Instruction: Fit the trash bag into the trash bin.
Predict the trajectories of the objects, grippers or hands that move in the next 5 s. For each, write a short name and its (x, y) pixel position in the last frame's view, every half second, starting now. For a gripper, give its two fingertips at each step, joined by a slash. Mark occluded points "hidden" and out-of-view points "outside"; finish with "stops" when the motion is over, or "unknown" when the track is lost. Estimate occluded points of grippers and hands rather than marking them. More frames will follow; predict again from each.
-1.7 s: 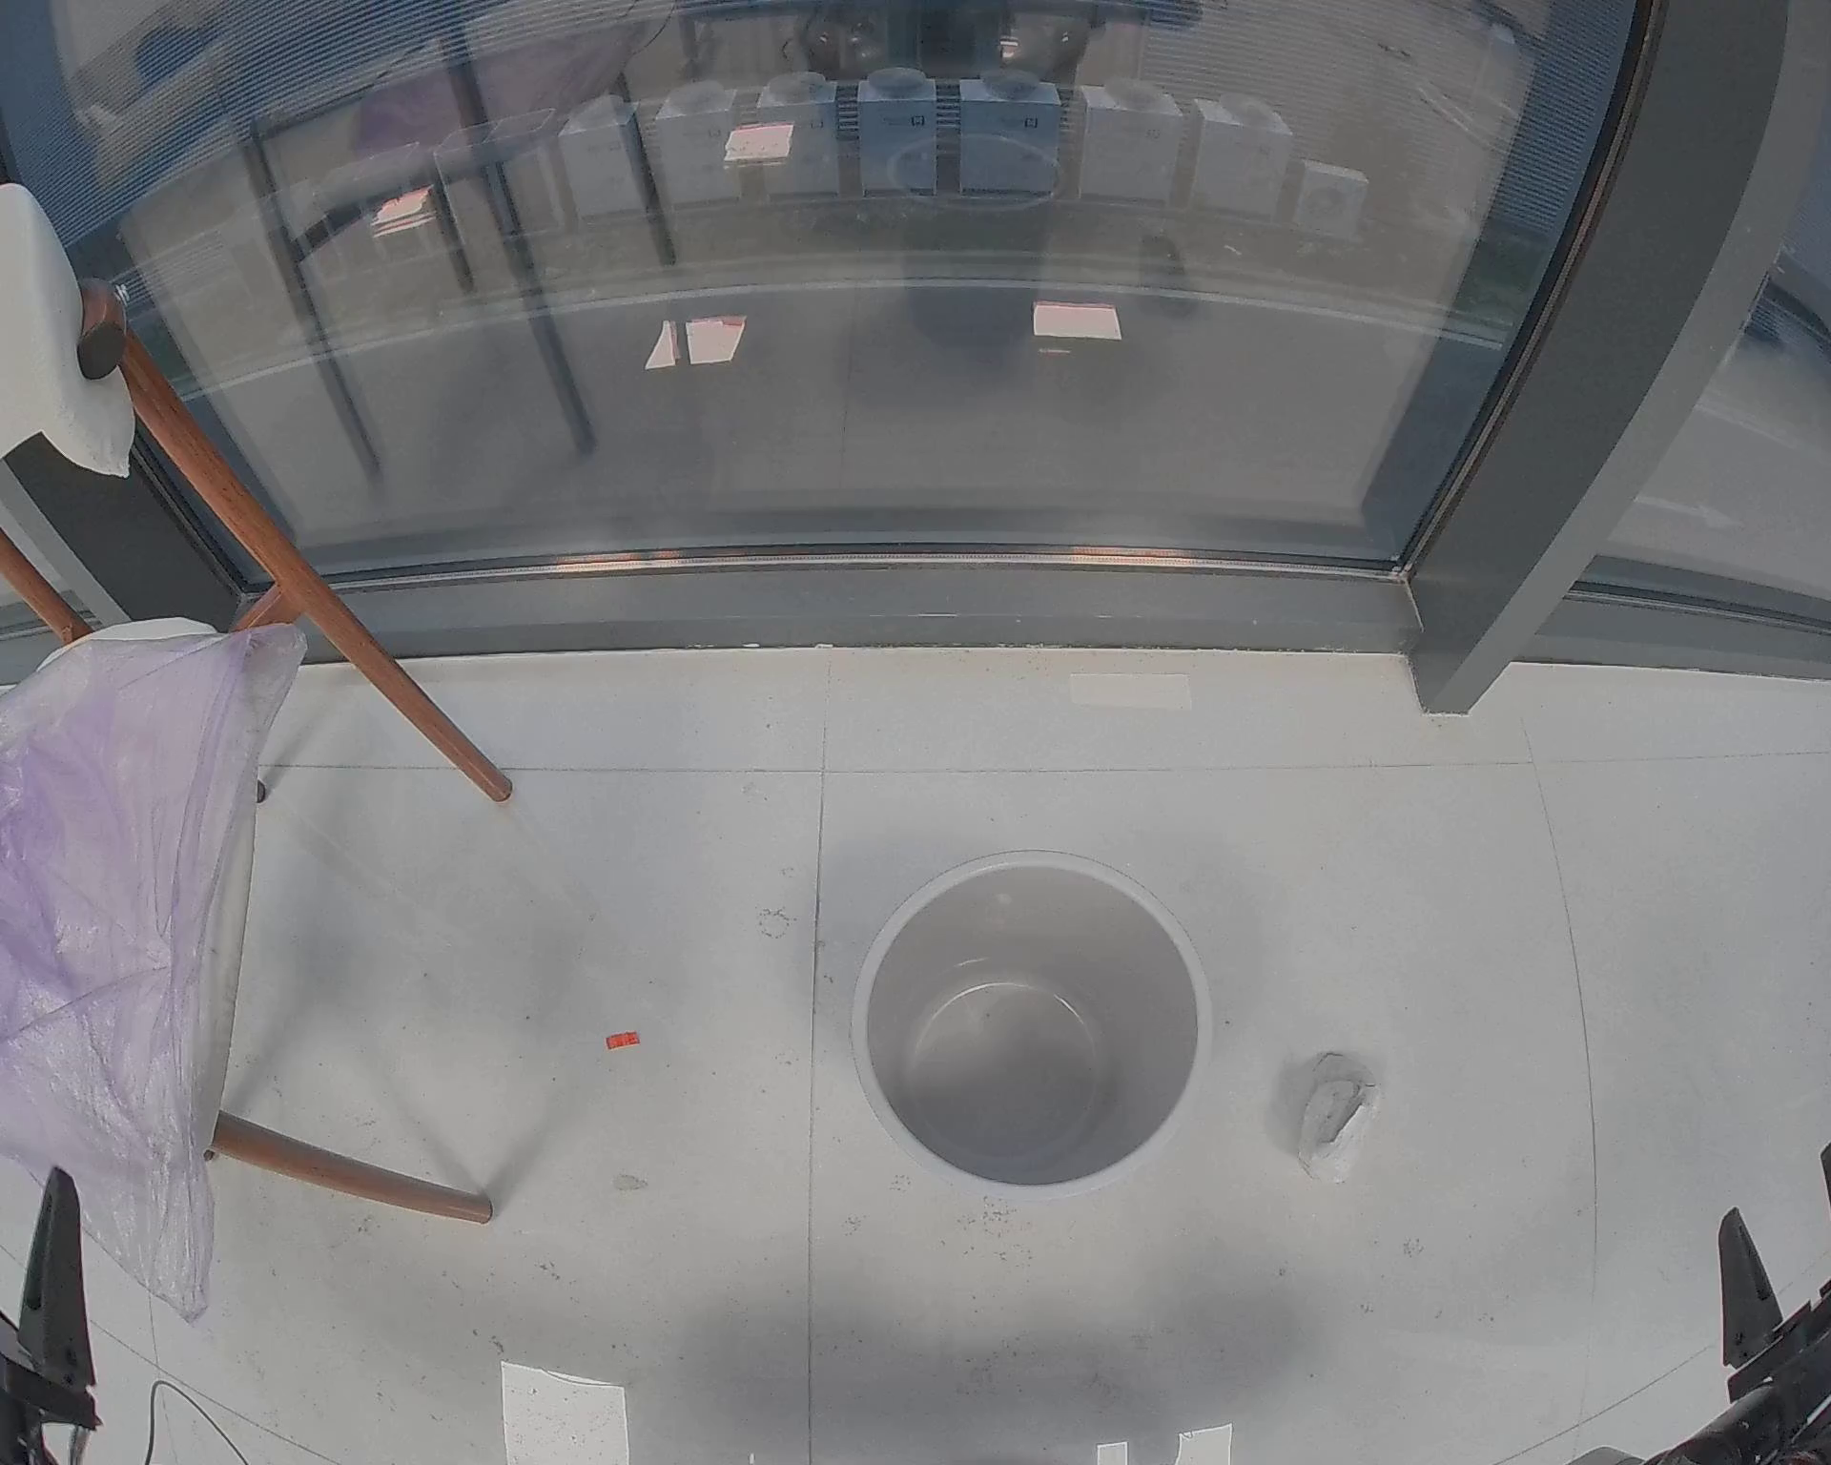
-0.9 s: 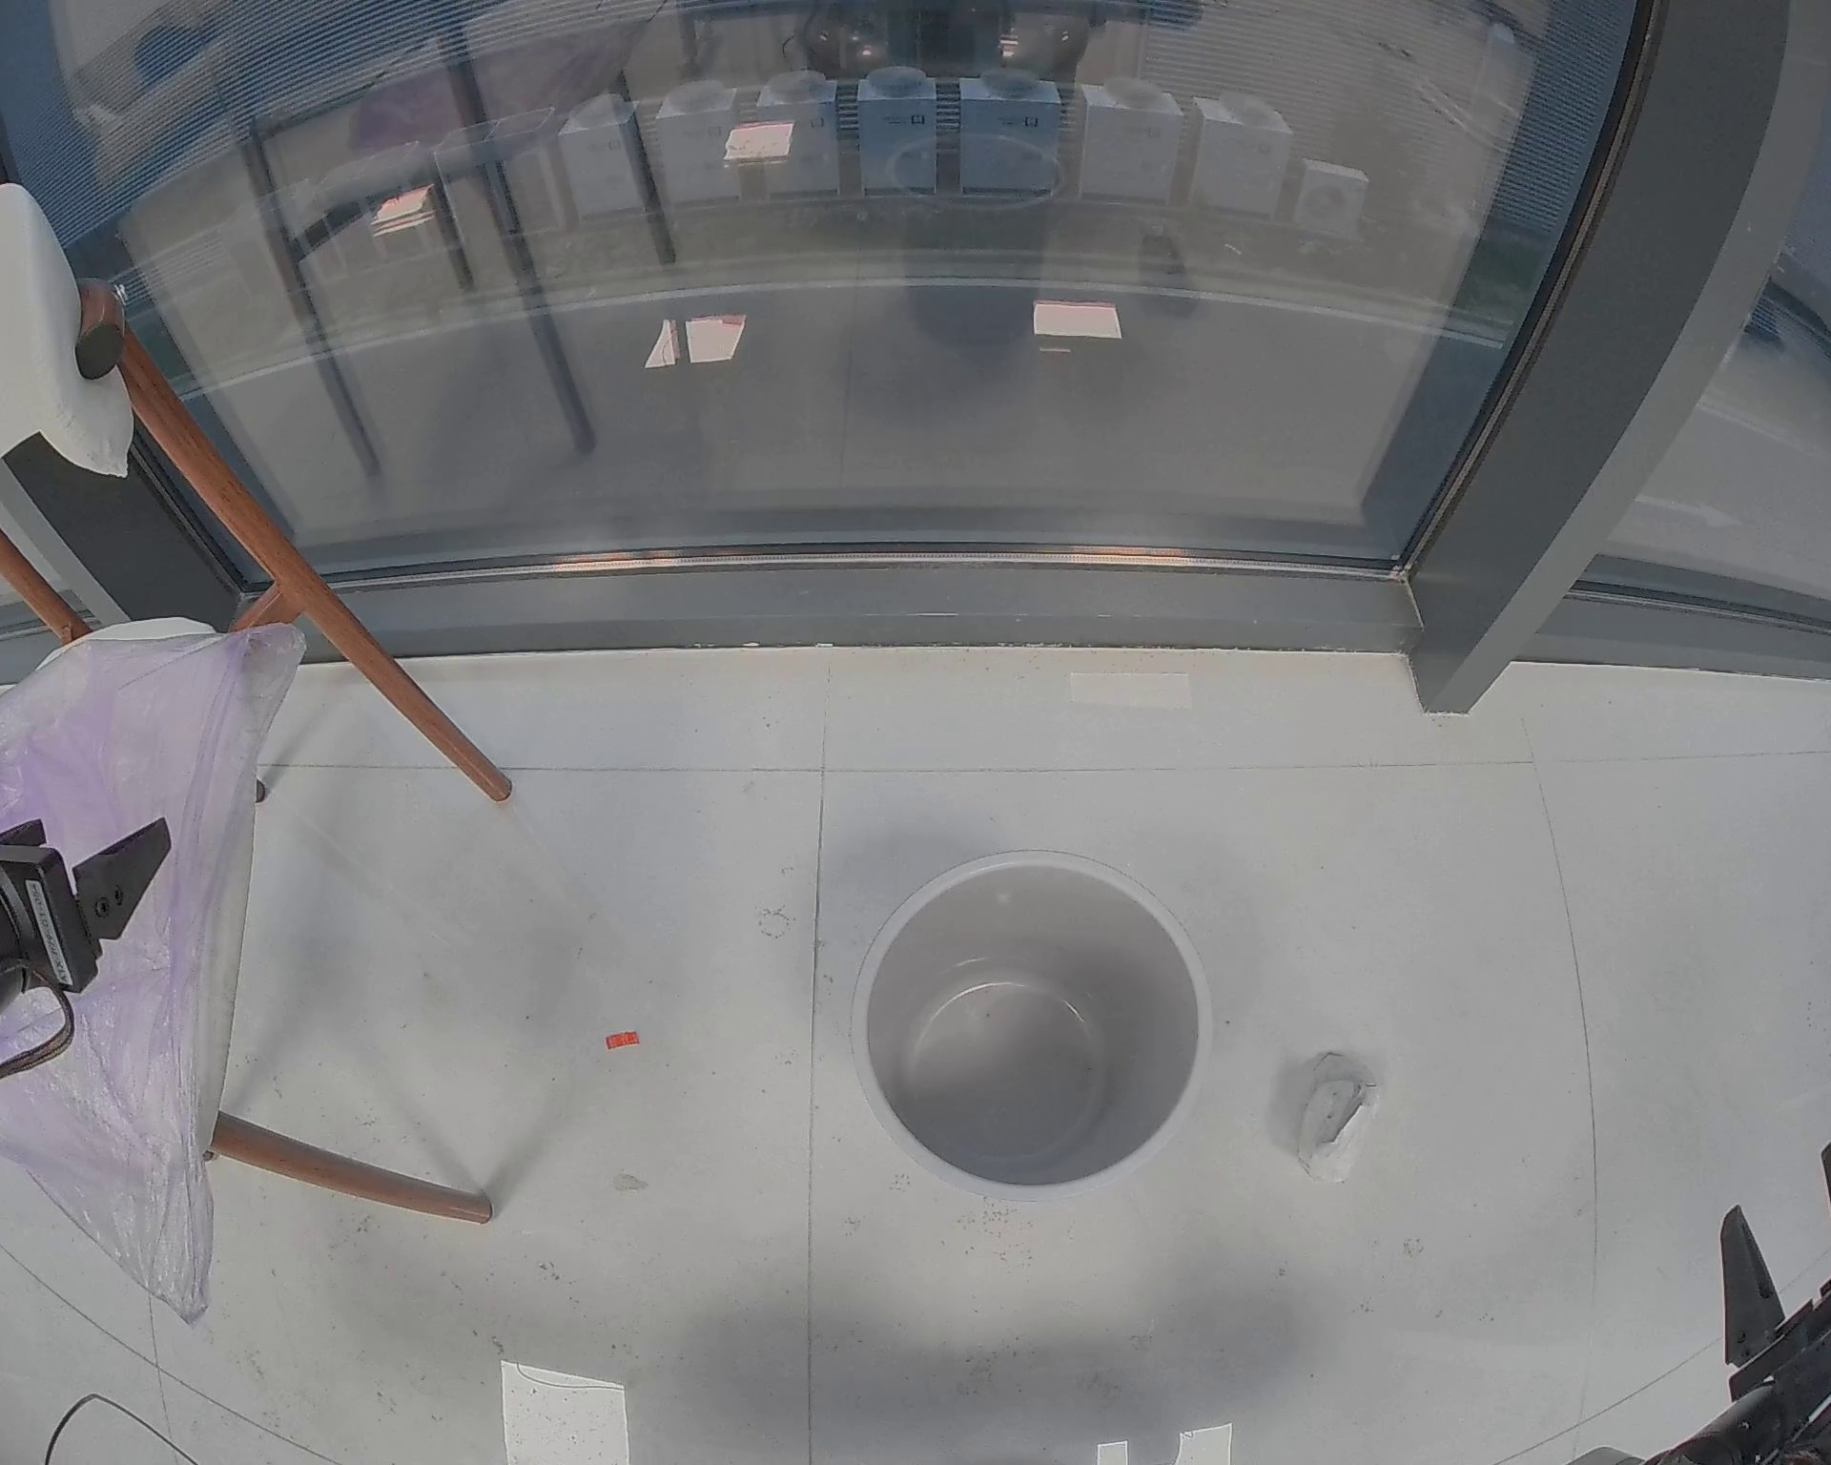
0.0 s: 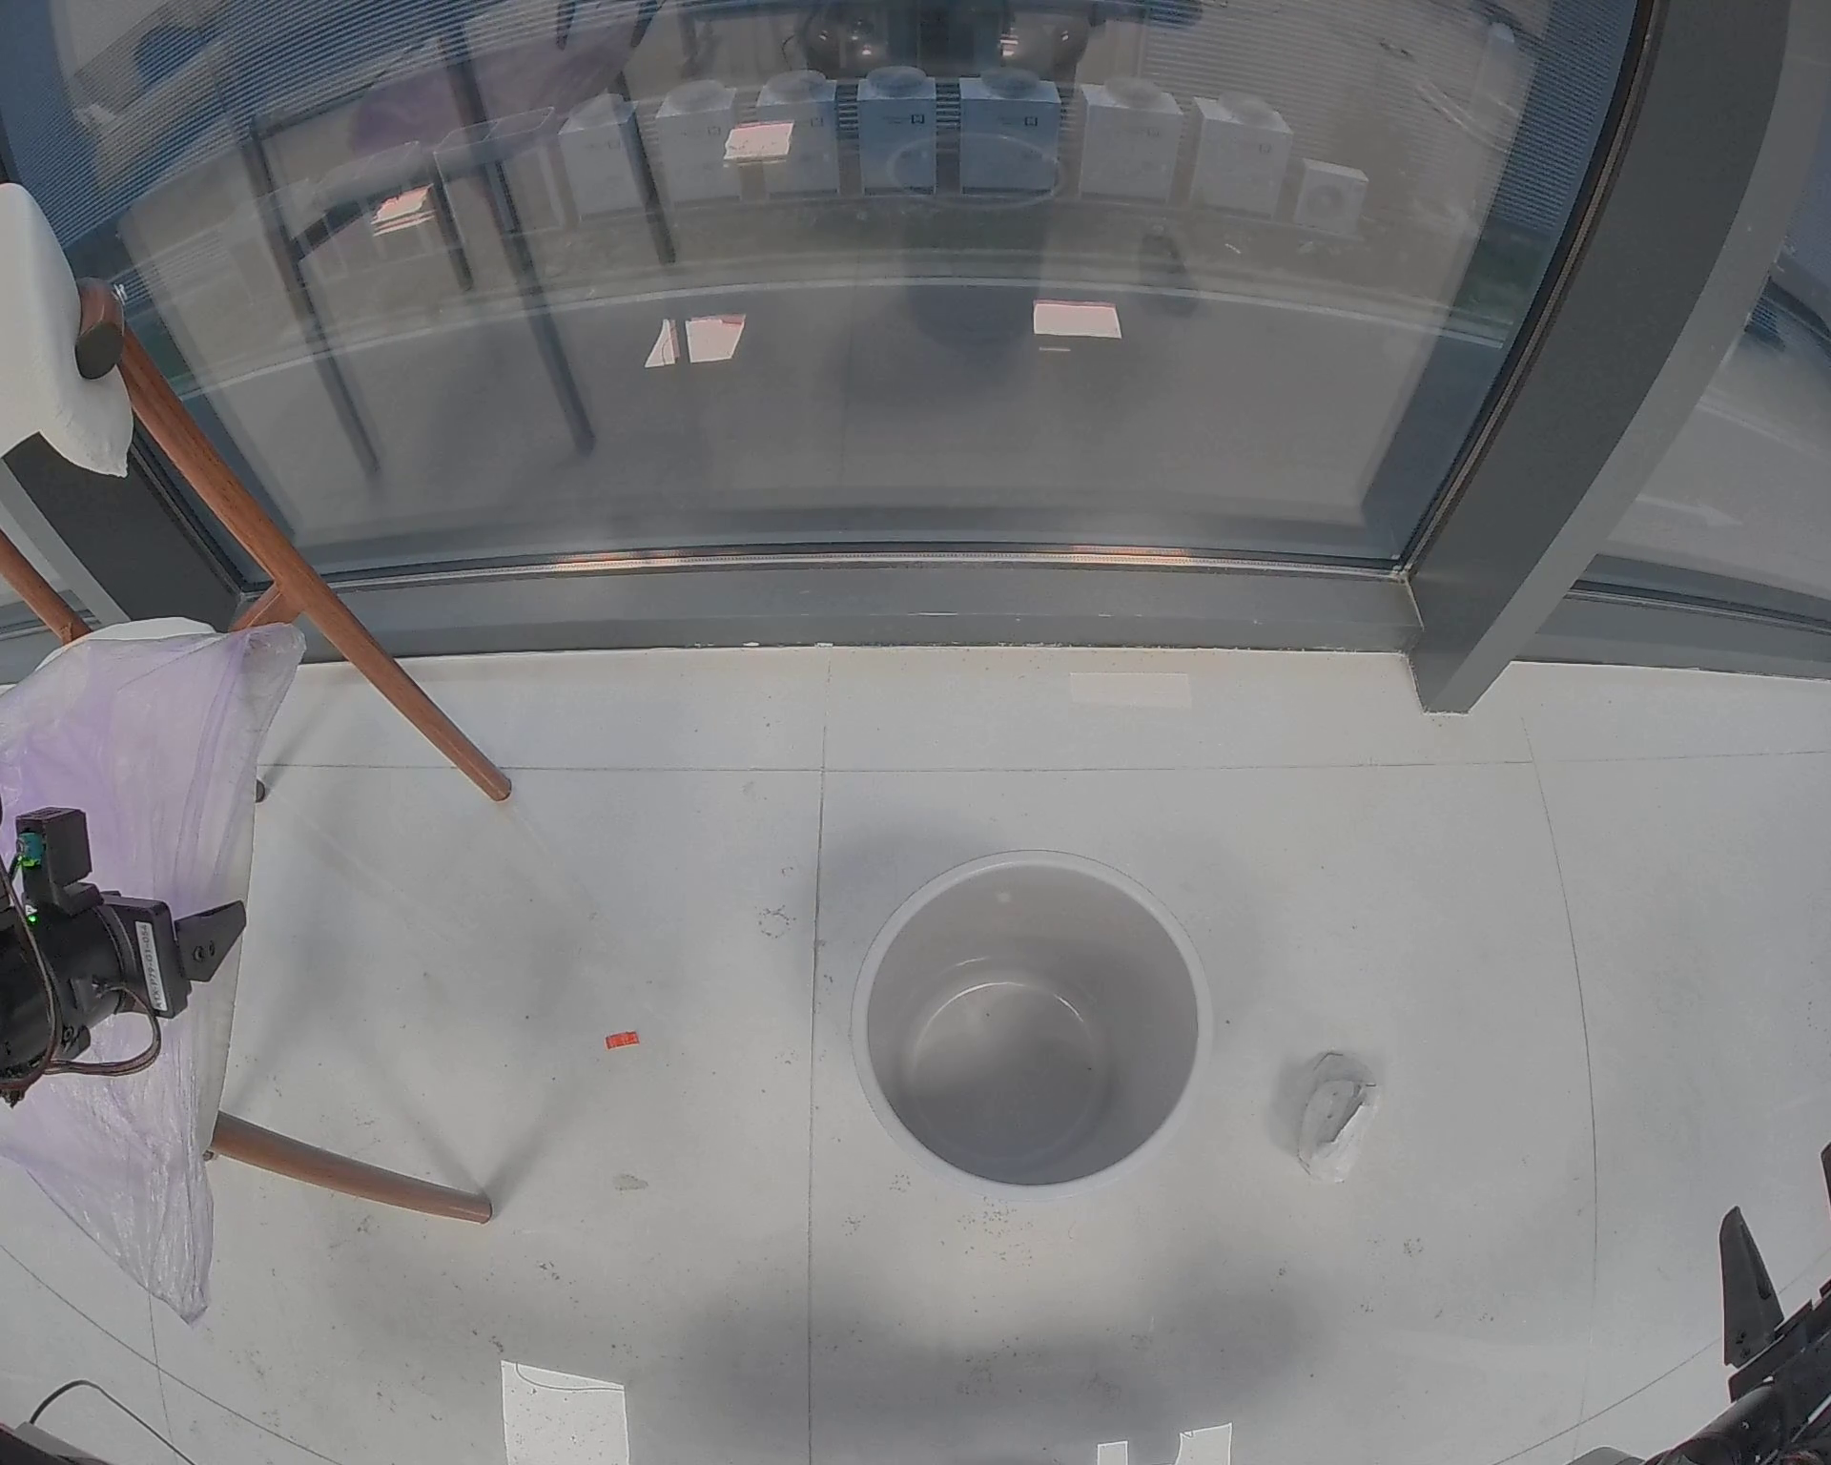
purple plastic trash bag: (109, 921) (115, 921) (124, 918) (163, 908) (298, 888) (576, 873) (931, 897) (1043, 930) (1050, 1035) (1044, 1056) (1069, 1004)
robot's left gripper: (121, 902)/(237, 913) (145, 878)/(269, 904) (198, 873)/(214, 876) (184, 783)/(190, 783) (330, 714)/(334, 712) (749, 698)/(757, 697) (1070, 725)/(1079, 723) (1056, 810)/(1065, 808) (1134, 944)/(1144, 941) (1165, 958)/(1175, 956) (1069, 763)/(1078, 762)

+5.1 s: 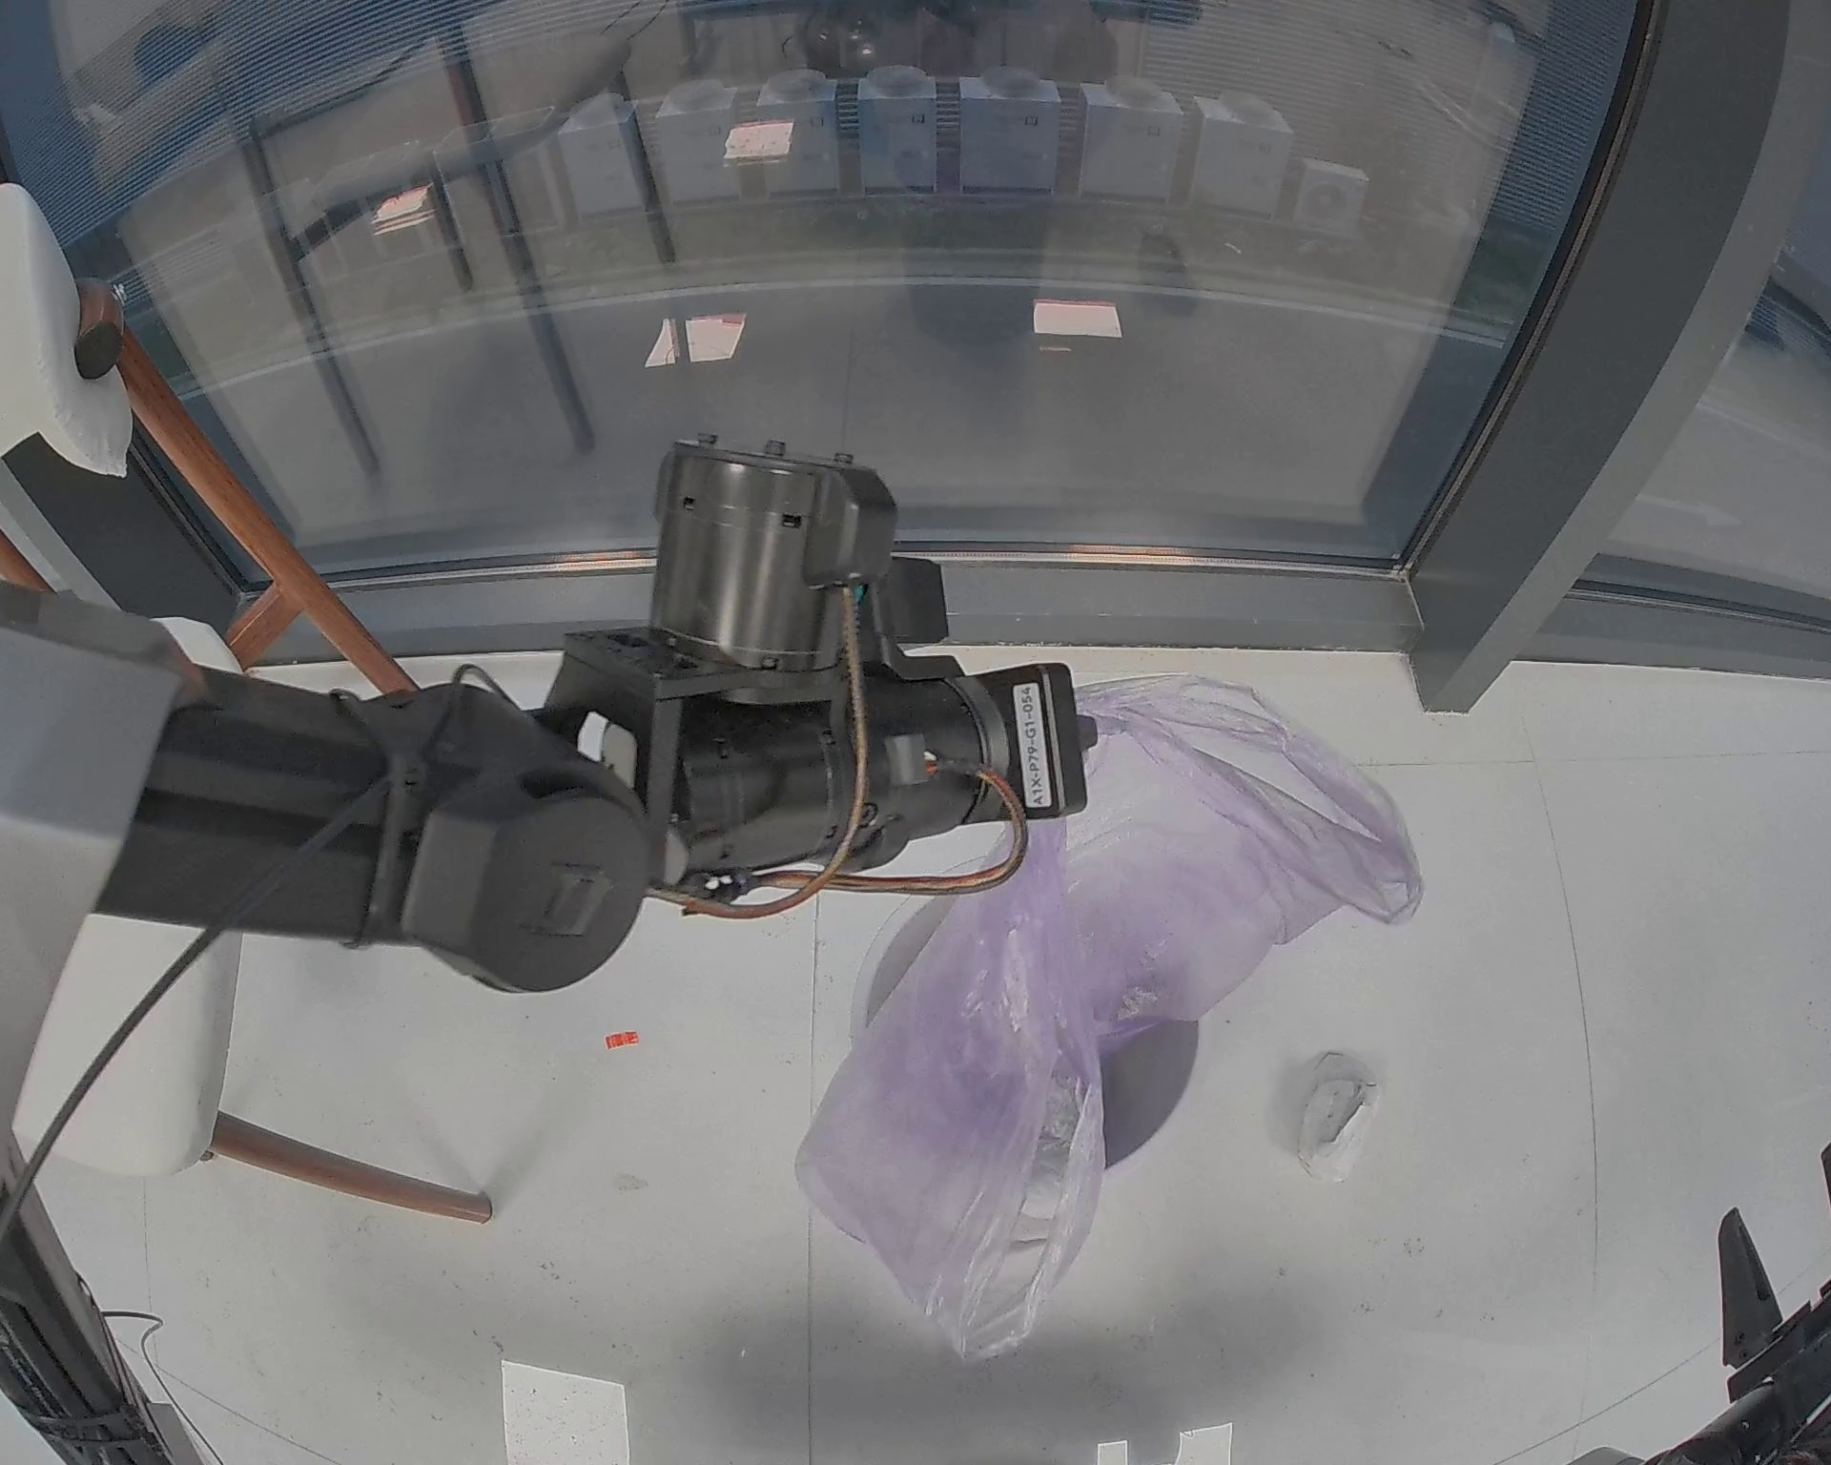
purple plastic trash bag: (1079, 987) (1090, 924) (1080, 946) (1068, 960) (1043, 943) (1007, 953) (950, 967) (966, 951) (1005, 945) (1056, 952) (1065, 955)
robot's left gripper: (1077, 735)/(1085, 734) (1144, 679)/(1151, 675) (1153, 754)/(1160, 751) (1057, 725)/(1065, 723) (976, 722)/(984, 721) (907, 759)/(915, 758) (859, 742)/(867, 740) (889, 674)/(896, 672) (951, 702)/(959, 700) (1051, 708)/(1059, 707) (1057, 722)/(1064, 721)
robot's right gripper: (1733, 1214)/(1826, 1156) (1733, 1213)/(1826, 1156) (1792, 1156)/outside (1754, 856)/(1786, 910) (1438, 695)/(1512, 780) (1230, 807)/(1235, 810) (1063, 982)/(1069, 984) (1091, 997)/(1097, 999) (1185, 952)/(1191, 957) (1071, 1155)/(1080, 1156) (879, 1110)/(886, 1108)

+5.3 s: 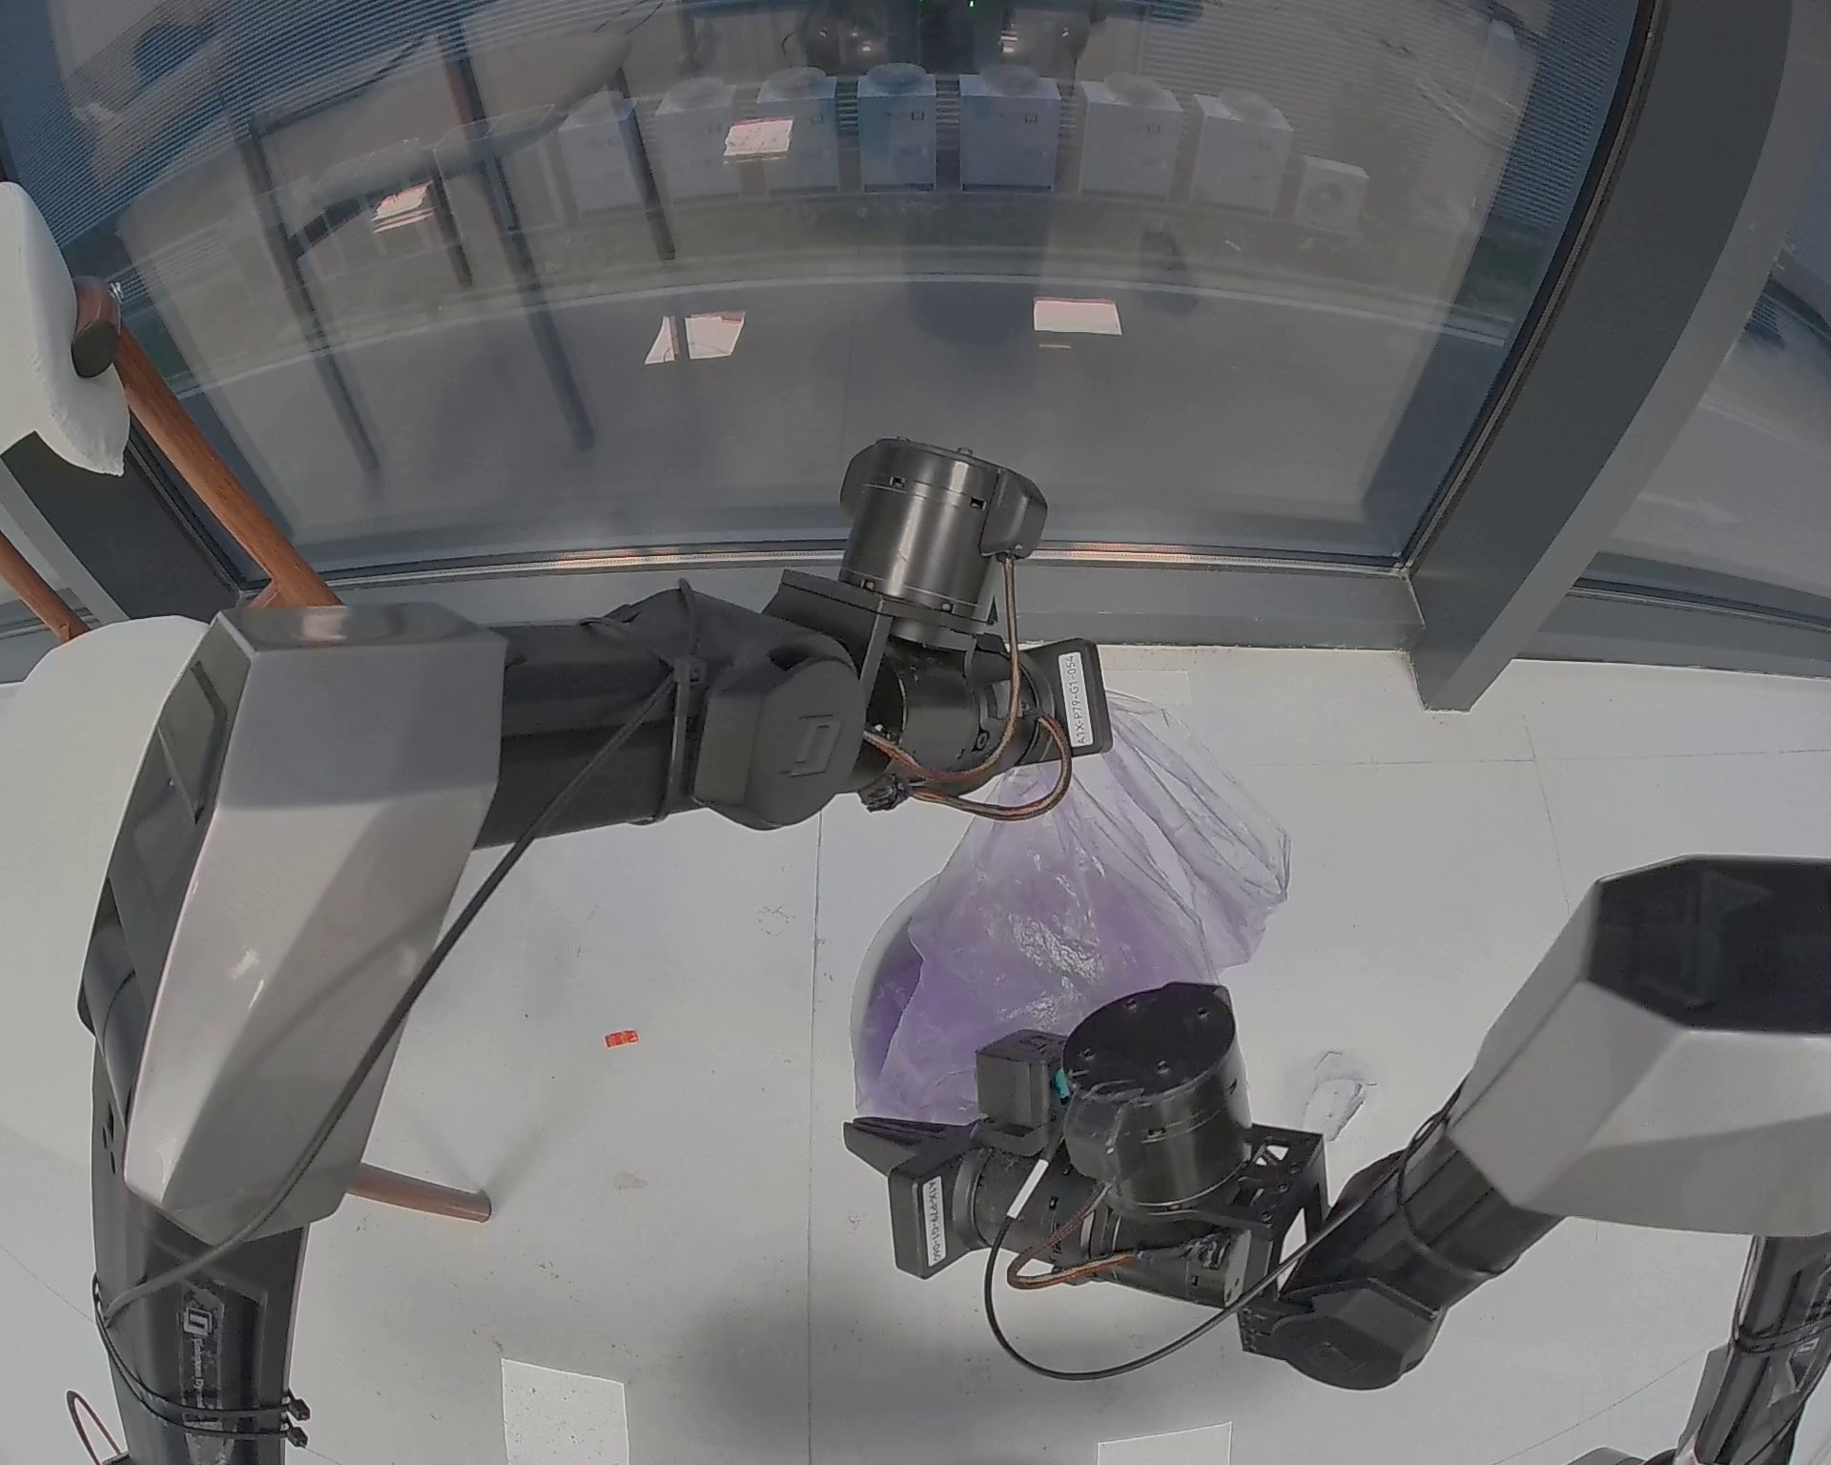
purple plastic trash bag: (1067, 953) (1090, 947) (1087, 953) (1070, 984) (1053, 1015) (1056, 1022) (1056, 1019) (1056, 1007) stops
robot's left gripper: (1053, 721)/(1060, 719) (1051, 712)/(1059, 710) (1046, 718)/(1053, 717) (995, 836)/(1003, 834) (959, 902)/(966, 902) (950, 903)/(958, 903) (953, 891)/(961, 891) (953, 890)/(960, 891) (962, 896)/(969, 897) (965, 893)/(972, 893) (930, 858)/(1067, 855)
robot's right gripper: (853, 1137)/(860, 1134) (989, 1056)/(995, 1054) (975, 1071)/(982, 1069) (965, 1109)/(972, 1107) (1244, 1002)/(1249, 1005) (1056, 931)/(1062, 938) (976, 872)/(1079, 999) (1077, 818)/(1165, 950) (1104, 871)/(1144, 920) (1144, 903)/(1149, 908) (1163, 858)/(1168, 863)

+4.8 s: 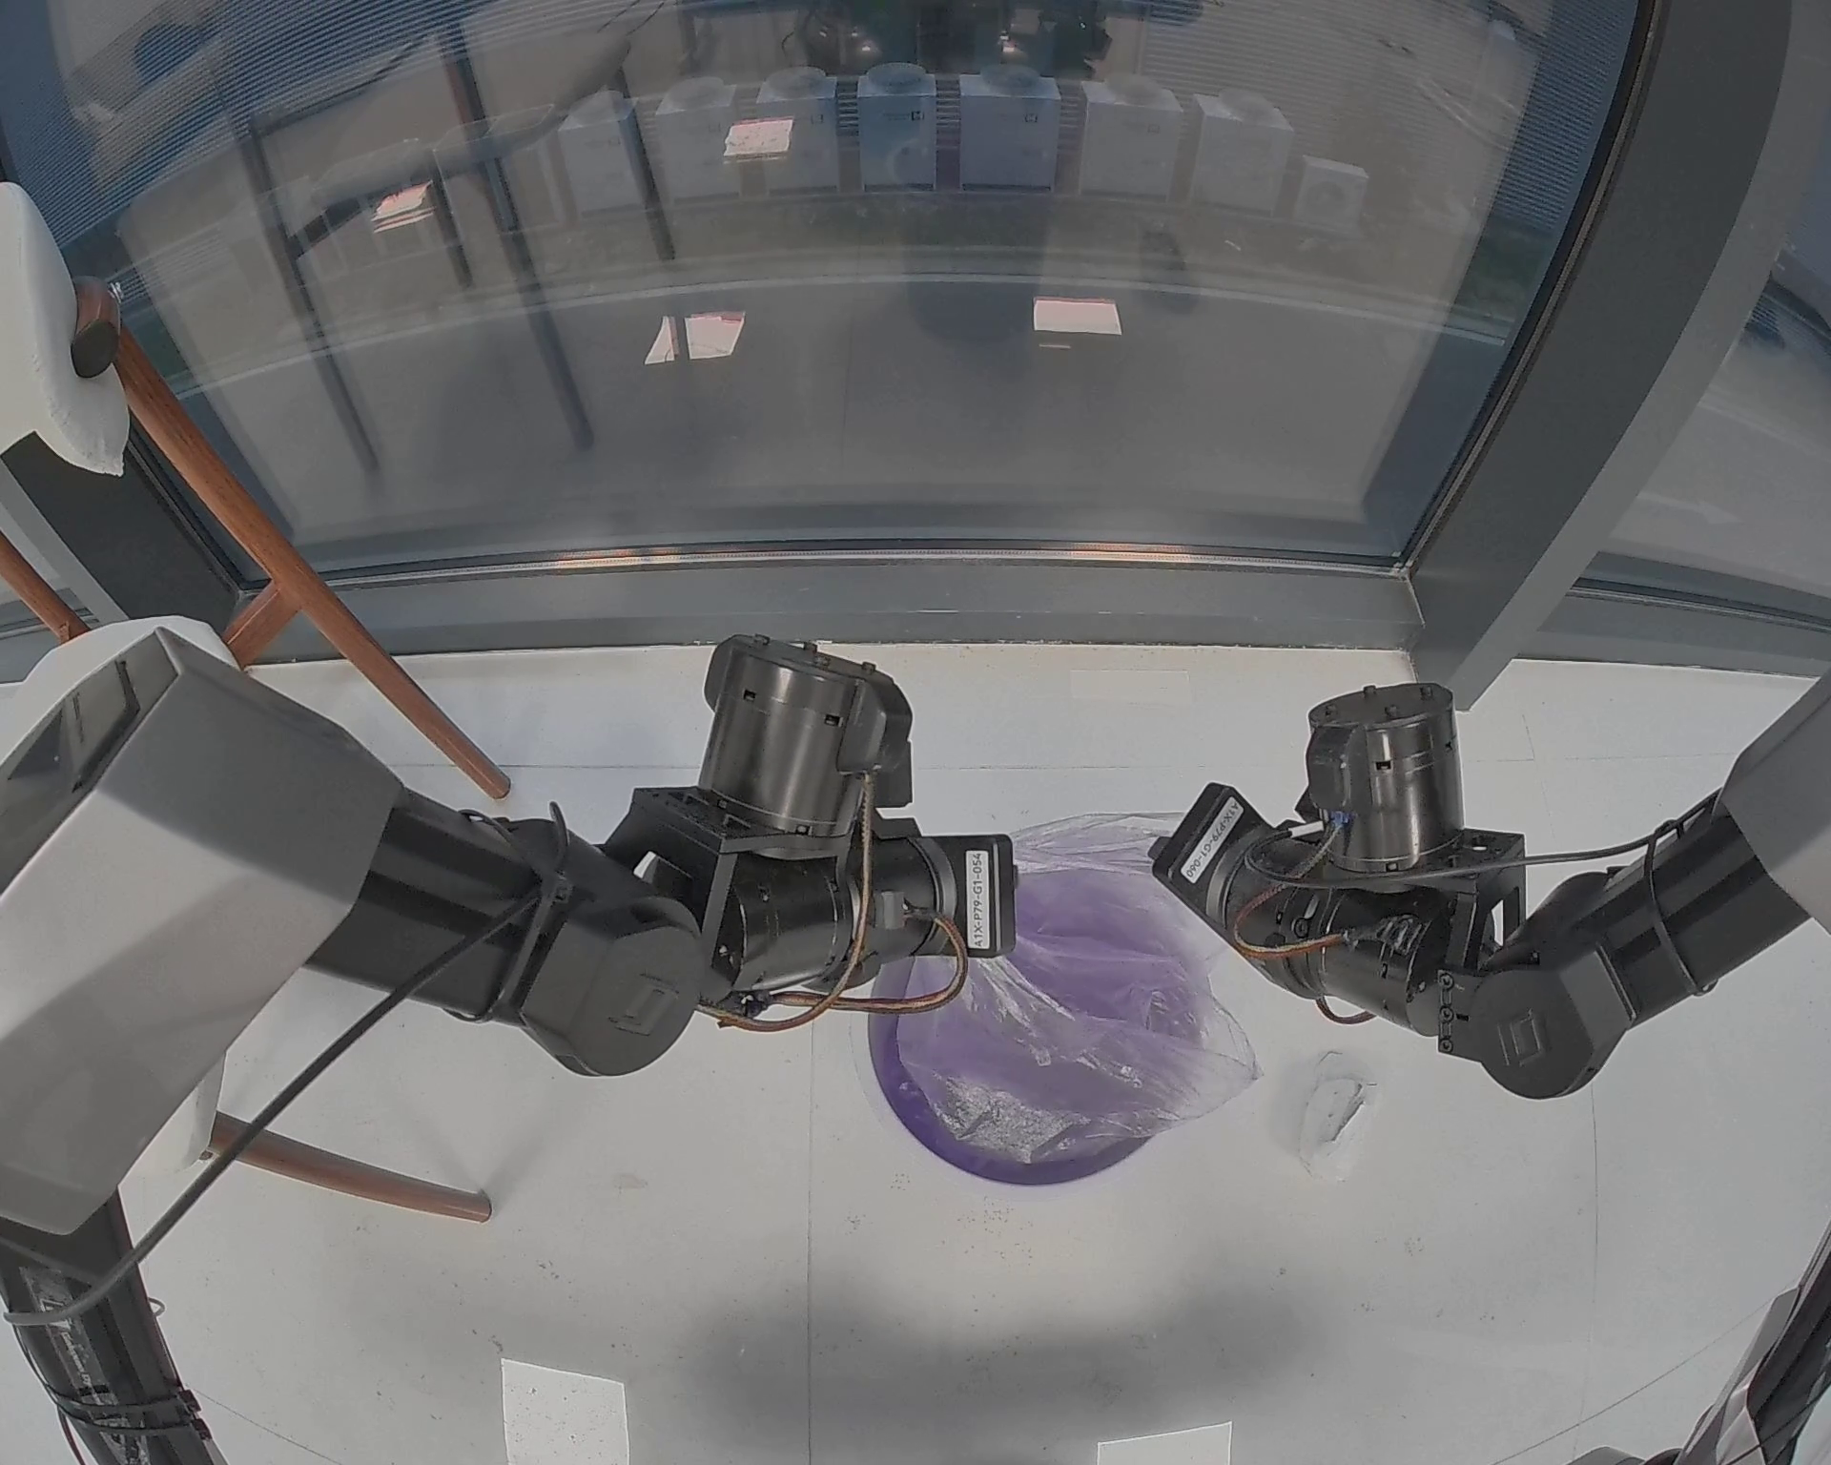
purple plastic trash bag: (1064, 996) (1059, 996) (1051, 998) (1047, 1003) (1055, 1013) (1050, 1030) (1044, 1046) (1042, 1048) (1043, 1027) (1044, 1010) (1044, 1010)
robot's left gripper: (976, 879)/(1005, 879) (892, 919)/(1048, 924) (896, 926)/(1049, 932) (942, 969)/(950, 969) (836, 976)/(843, 975) (777, 994)/(783, 993) (742, 1104)/(748, 1105) (741, 979)/(747, 979) (736, 934)/(742, 934) (809, 1073)/(816, 1072) (942, 1152)/(949, 1149)
robot's right gripper: (1157, 855)/(1162, 859) (1170, 863)/(1174, 867) (1161, 870)/(1166, 874) (1185, 876)/(1190, 880) (1303, 886)/(1307, 889) (1343, 976)/(1347, 977) (1326, 1134)/(1330, 1134) (1332, 965)/(1337, 965) (1305, 885)/(1358, 896) (1290, 951)/(1372, 989) (1190, 1021)/(1285, 1054)

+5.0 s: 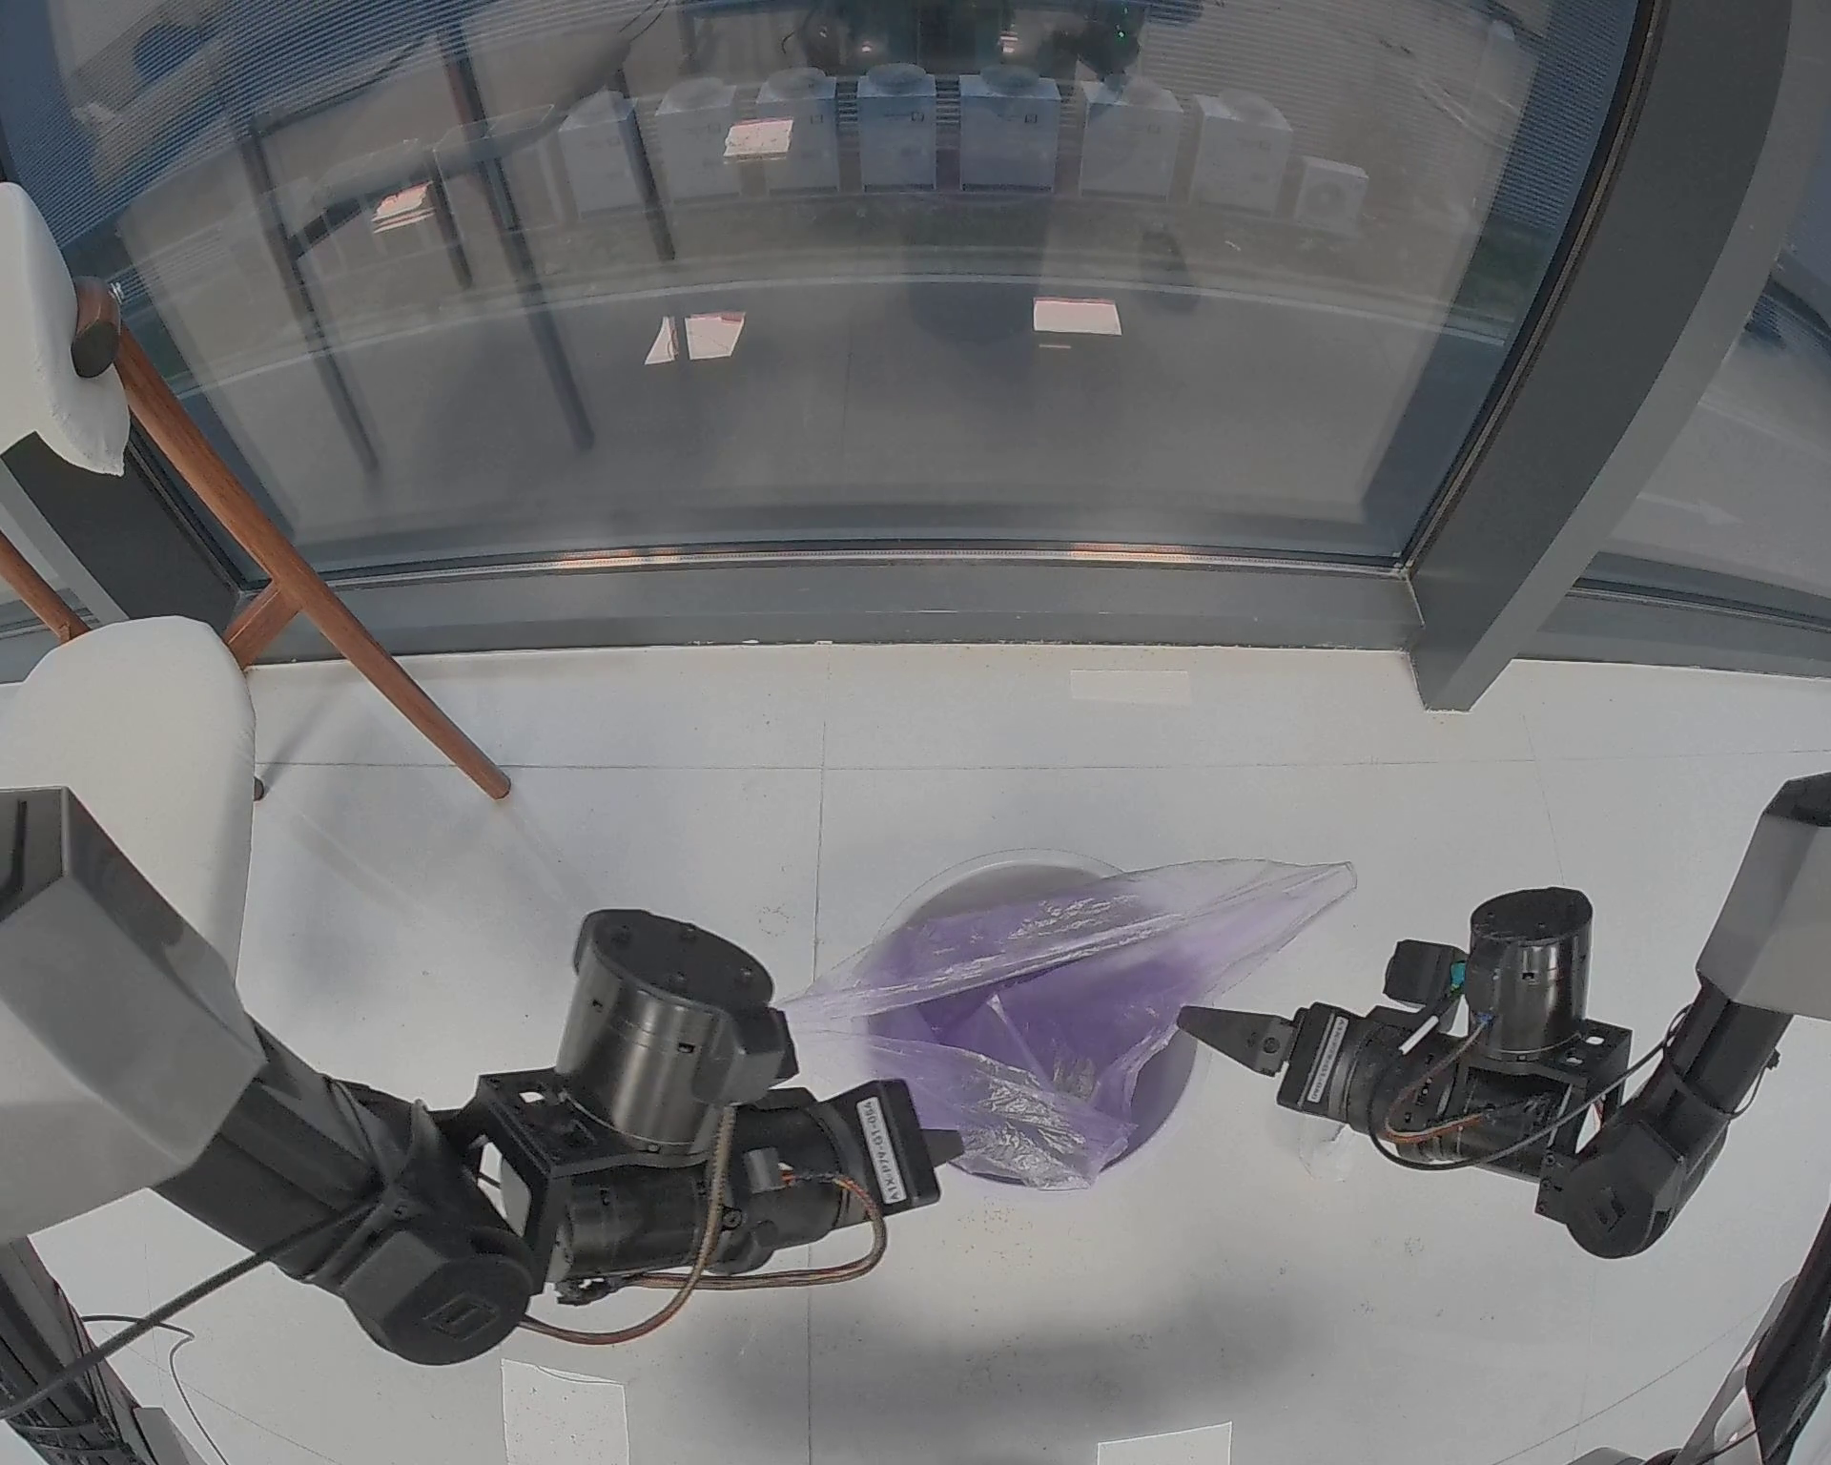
purple plastic trash bag: (1044, 1010) (1044, 1010) (1044, 1010) (1044, 1010) (1043, 1010) (1039, 1014) (1040, 1044) (1045, 1082) (1047, 1090) (1047, 1079) (1062, 1062)
robot's left gripper: (939, 1152)/(945, 1149) (1001, 1141)/(1008, 1138) (911, 1169)/(1054, 1113) (987, 1121)/(1023, 1103) (985, 1096)/(991, 1093) (959, 1119)/(965, 1115) (805, 1125)/(812, 1124) (793, 1228)/(800, 1228) (814, 1200)/(821, 1200) (812, 1187)/(818, 1187) (790, 1163)/(851, 1163)
robot's right gripper: (1194, 1022)/(1288, 1055) (1144, 982)/(1242, 1023) (1137, 992)/(1237, 1034) (1134, 988)/(1235, 1029) (1084, 998)/(1189, 1035) (1134, 988)/(1139, 989) (1269, 1042)/(1274, 1044) (1217, 1151)/(1222, 1152) (1213, 1187)/(1218, 1188) (1221, 1162)/(1226, 1163) (1187, 1167)/(1288, 1186)

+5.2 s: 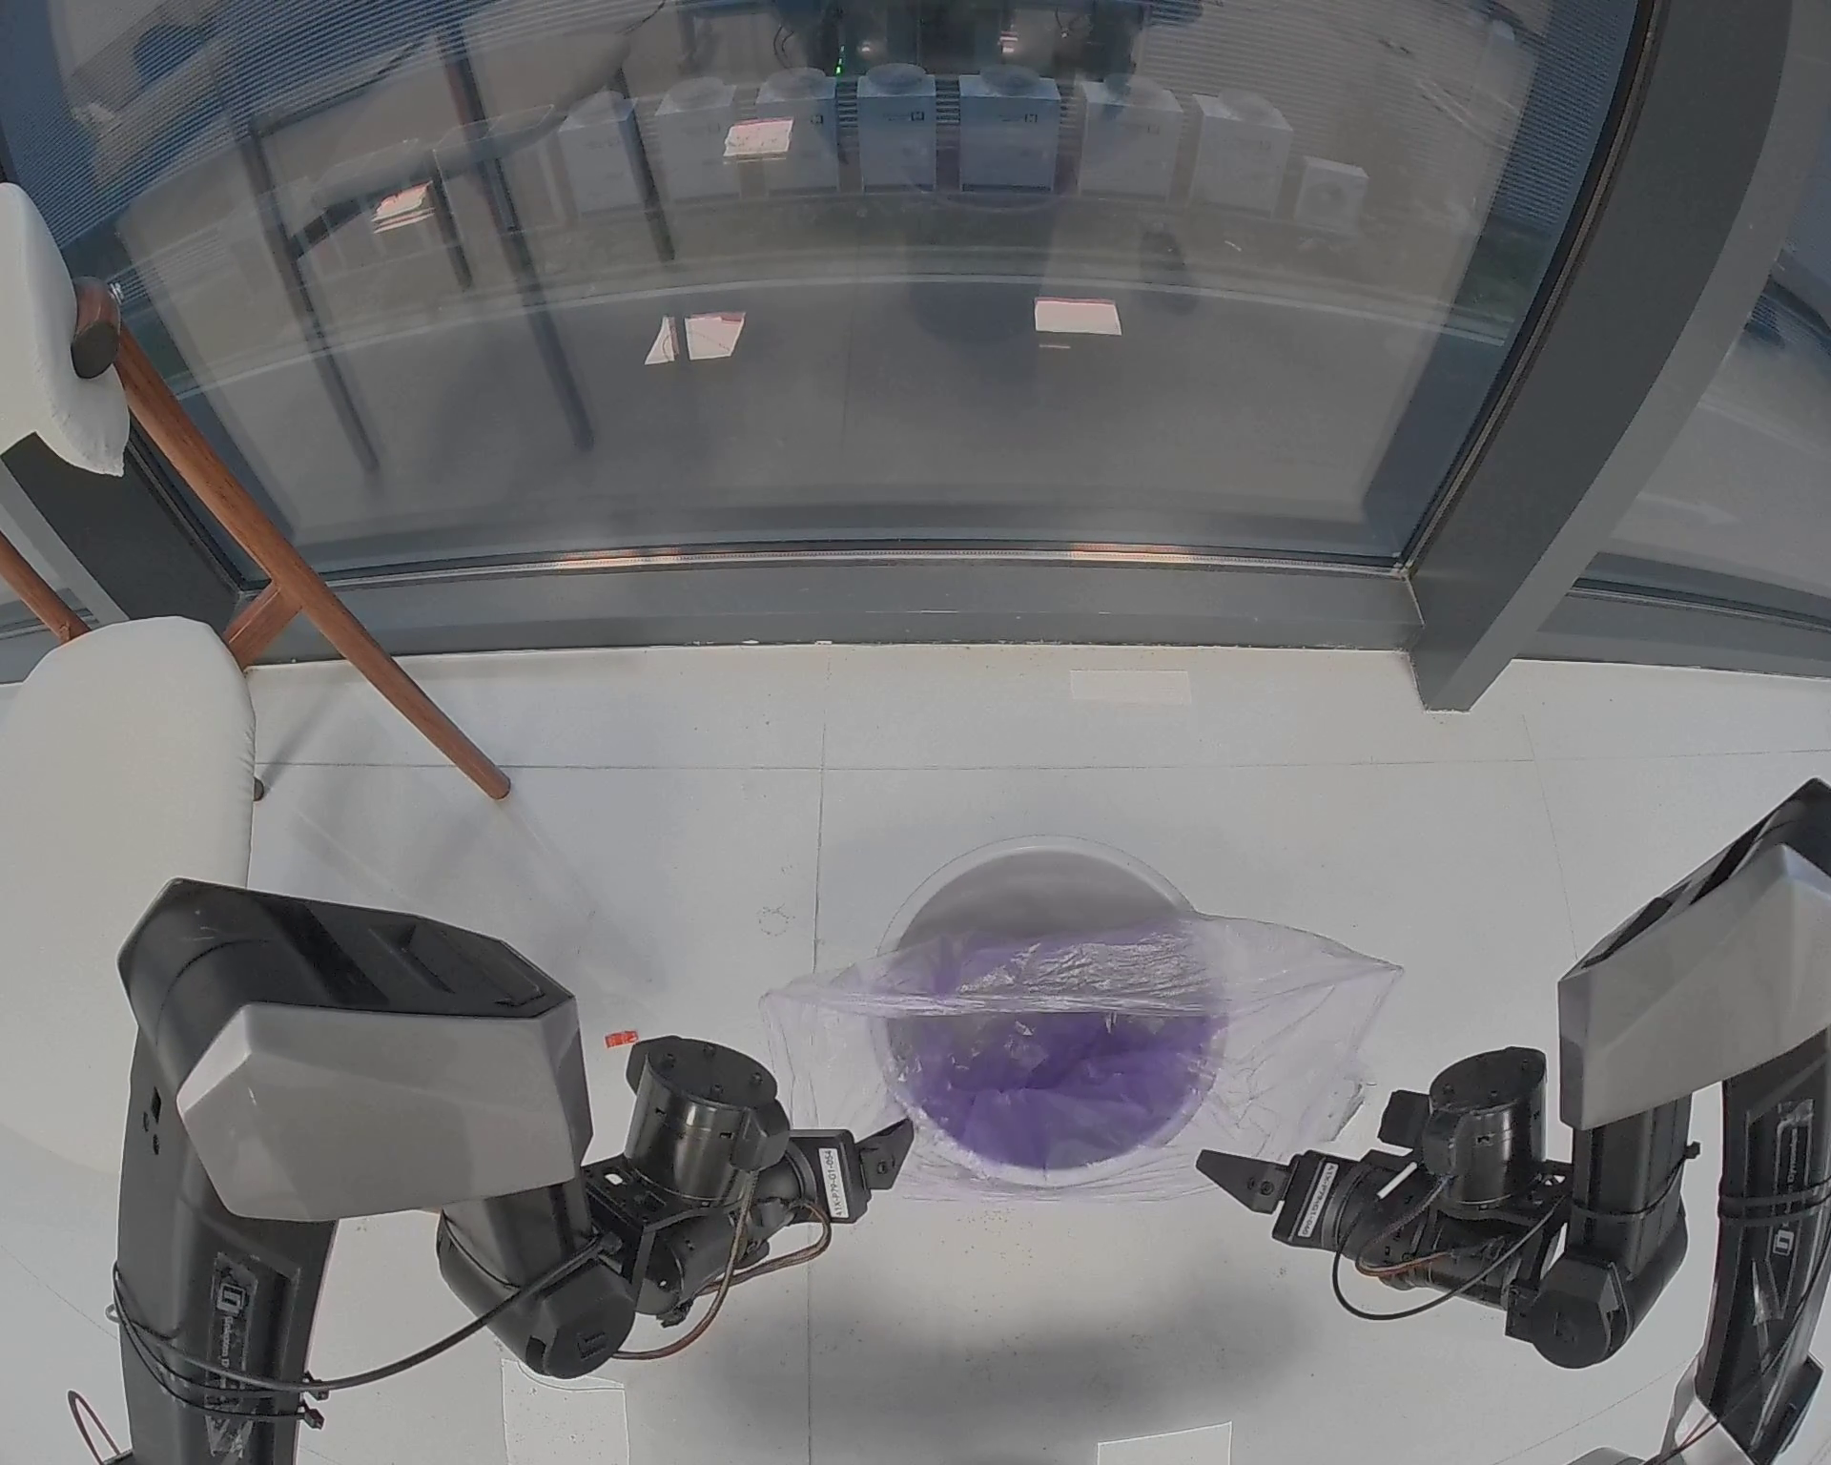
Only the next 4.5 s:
purple plastic trash bag: (1070, 1053) (1050, 1070) (1050, 1059) (1050, 1062) (1050, 1062) (1049, 1060) (1045, 1048) (1039, 1027) (1042, 1011) (1044, 996)
robot's left gripper: (763, 1133)/(898, 1130) (723, 1125)/(858, 1104) (882, 1096)/(1003, 1007) (955, 1087)/(1076, 998) (961, 1073)/(1066, 974) (920, 1037)/(1007, 934) (958, 972)/(962, 967) (914, 852)/(917, 847) (953, 786)/(957, 780) (924, 758)/(927, 753)
robot's right gripper: (1208, 1165)/(1308, 1187) (1181, 1088)/(1267, 1139) (1143, 1023)/(1225, 1081) (1196, 1139)/(1286, 1184) (1087, 1108)/(1168, 1174) (1116, 990)/(1185, 1069) (1152, 973)/(1158, 979) (1182, 871)/(1184, 875) (1195, 797)/(1197, 801) (1209, 763)/(1211, 768)

